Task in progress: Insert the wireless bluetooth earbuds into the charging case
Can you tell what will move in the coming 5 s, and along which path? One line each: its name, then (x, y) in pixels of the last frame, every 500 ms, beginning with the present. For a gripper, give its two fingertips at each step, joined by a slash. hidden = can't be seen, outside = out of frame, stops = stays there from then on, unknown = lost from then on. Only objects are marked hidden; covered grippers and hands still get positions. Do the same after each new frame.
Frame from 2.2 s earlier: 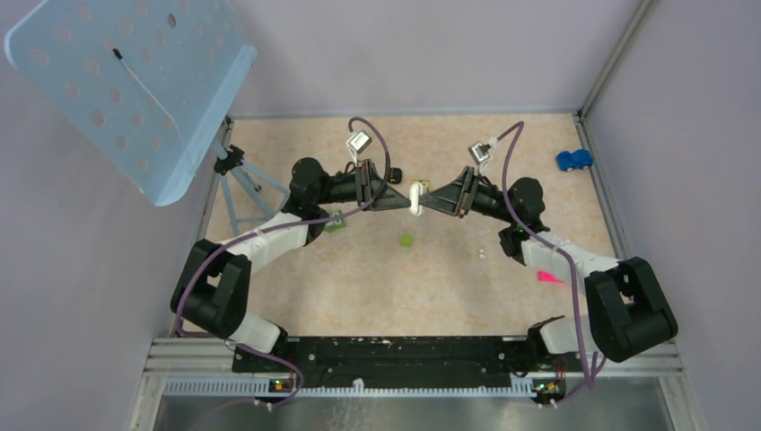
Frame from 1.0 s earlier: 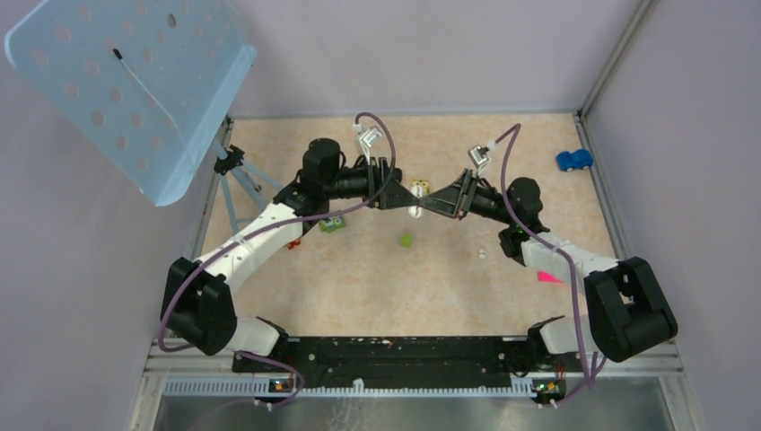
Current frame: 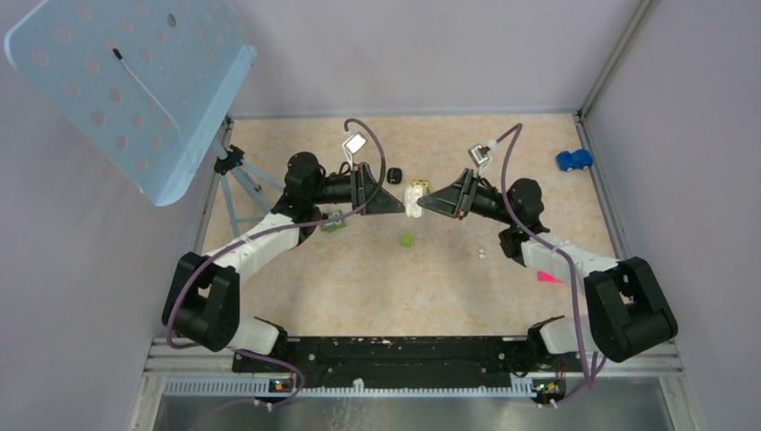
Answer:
robot's left gripper: (403, 205)/(404, 206) (407, 201)/(407, 200) (410, 201)/(409, 201) (411, 202)/(411, 202) (413, 203)/(415, 203) (415, 198)/(421, 201) (405, 193)/(414, 198) (401, 193)/(410, 197) (390, 192)/(401, 196) (379, 191)/(394, 197) (387, 198)/(399, 198)

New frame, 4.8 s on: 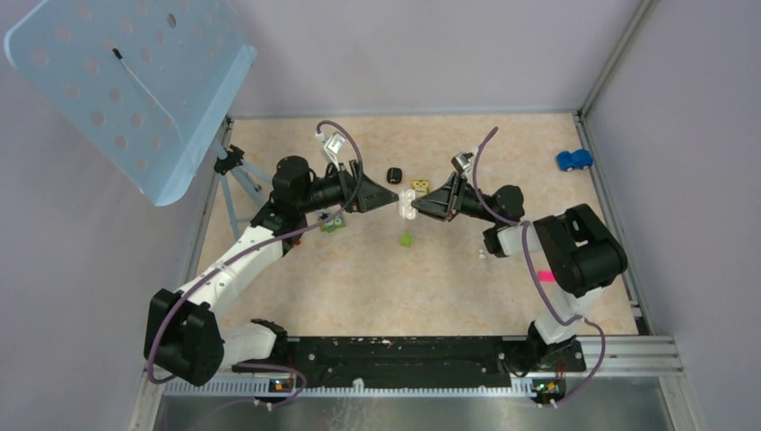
white charging case: (408, 204) (406, 202) (405, 201) (404, 200) (404, 200) (403, 200) (396, 202) (389, 204) (394, 215) (400, 224) (404, 227)
robot's left gripper: (384, 195)/(397, 195) (393, 201)/(401, 199) (396, 203)/(400, 200) (397, 203)/(401, 200) (398, 202)/(401, 200) (399, 201)/(401, 200) (395, 204)/(398, 203) (385, 204)/(388, 204) (393, 221)/(395, 221) (396, 225)/(398, 225) (400, 227)/(402, 227)
robot's right gripper: (411, 203)/(410, 205) (408, 199)/(406, 201) (408, 199)/(406, 201) (407, 200)/(406, 201) (406, 200)/(405, 201) (406, 200)/(405, 201) (410, 196)/(405, 203) (433, 182)/(448, 189) (479, 248)/(492, 254) (496, 235)/(504, 238) (486, 244)/(491, 246)

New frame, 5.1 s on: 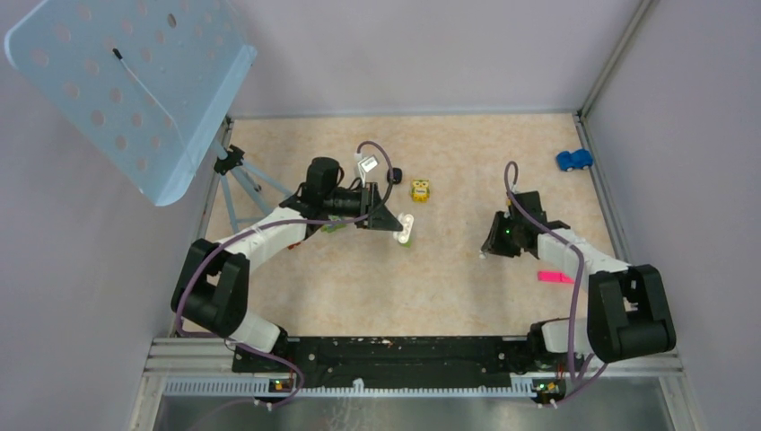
white charging case: (404, 227) (406, 230) (409, 231) (411, 227) (413, 221) stops
white earbud: (482, 252) (481, 253) (480, 254) (473, 245) (459, 229) (445, 222) (432, 213) (422, 207) (417, 207) stops
robot's left gripper: (400, 228)/(403, 227) (403, 230)/(405, 229) (406, 229)/(408, 229) (407, 227)/(410, 227) (410, 221)/(411, 221) (408, 213)/(410, 215) stops
robot's right gripper: (484, 248)/(489, 250) (487, 250)/(492, 252) (482, 251)/(484, 252) (475, 241)/(475, 241) (464, 226)/(464, 226) (463, 203)/(463, 203) (433, 212)/(434, 212) (427, 203)/(427, 203) (421, 203)/(421, 203) stops

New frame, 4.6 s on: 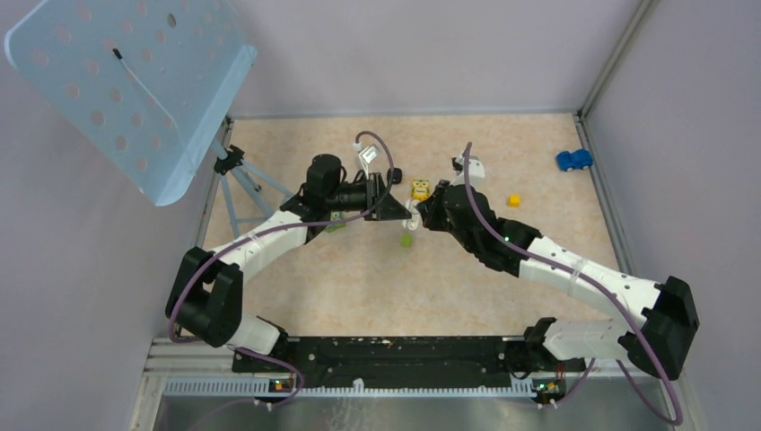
robot's right gripper: (420, 205)/(420, 205) (416, 205)/(422, 205) (412, 205)/(421, 206) (416, 212)/(421, 213) (420, 210)/(420, 210) (418, 212)/(419, 212) (418, 212)/(419, 212) (417, 214)/(422, 215) (414, 214)/(416, 215) (418, 208)/(423, 209) (523, 211)/(532, 218)

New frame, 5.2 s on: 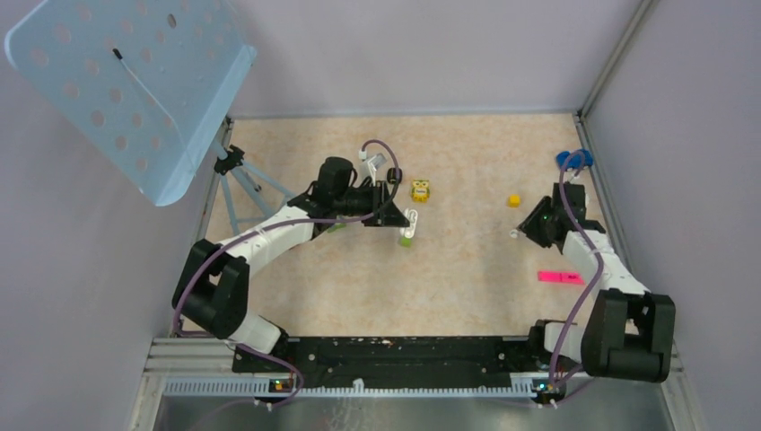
white earbud: (411, 217) (414, 213) (416, 210) (416, 211) (417, 211) (417, 211) (417, 211) (417, 211) (417, 211) (418, 211) (423, 206)
white earbud: (514, 233) (514, 233) (514, 233) (514, 233) (514, 233) (514, 233) (515, 234) (518, 235) (518, 234) (502, 214) (456, 198)
robot's left gripper: (405, 223)/(409, 223) (407, 220)/(411, 220) (409, 217)/(413, 216) (409, 217)/(413, 216) (409, 217)/(413, 217) (410, 217)/(414, 217) (410, 217)/(414, 217) (410, 217)/(414, 217) (410, 217)/(414, 217) (411, 218)/(415, 218) (416, 212)/(419, 212)
robot's right gripper: (520, 228)/(527, 233) (506, 225)/(512, 229) (509, 226)/(515, 230) (514, 230)/(521, 234) (508, 228)/(515, 232) (505, 225)/(512, 228) (507, 227)/(514, 230) (513, 229)/(518, 231) (521, 234)/(521, 234) (502, 205)/(502, 205) (457, 195)/(457, 195)

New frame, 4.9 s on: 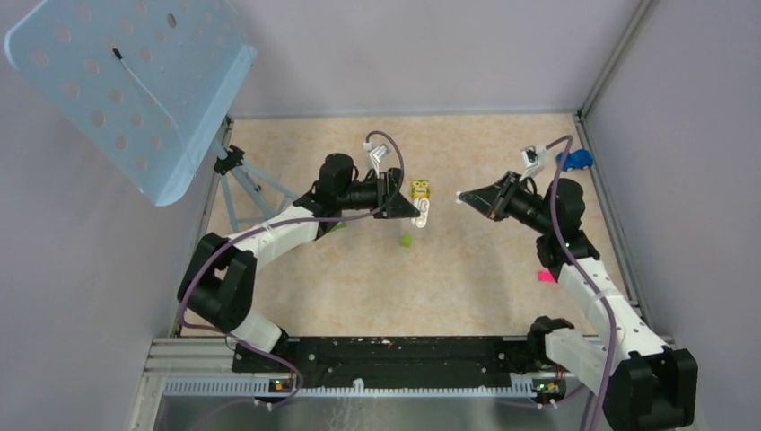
white earbud: (459, 196) (434, 206) (425, 210) (421, 211) stops
robot's right gripper: (461, 194)/(461, 194) (433, 204)/(433, 204) (424, 205)/(424, 205) (422, 206)/(422, 206) (422, 208)/(422, 208) (420, 208)/(424, 209) (425, 208)/(428, 209) (421, 210)/(424, 210) stops

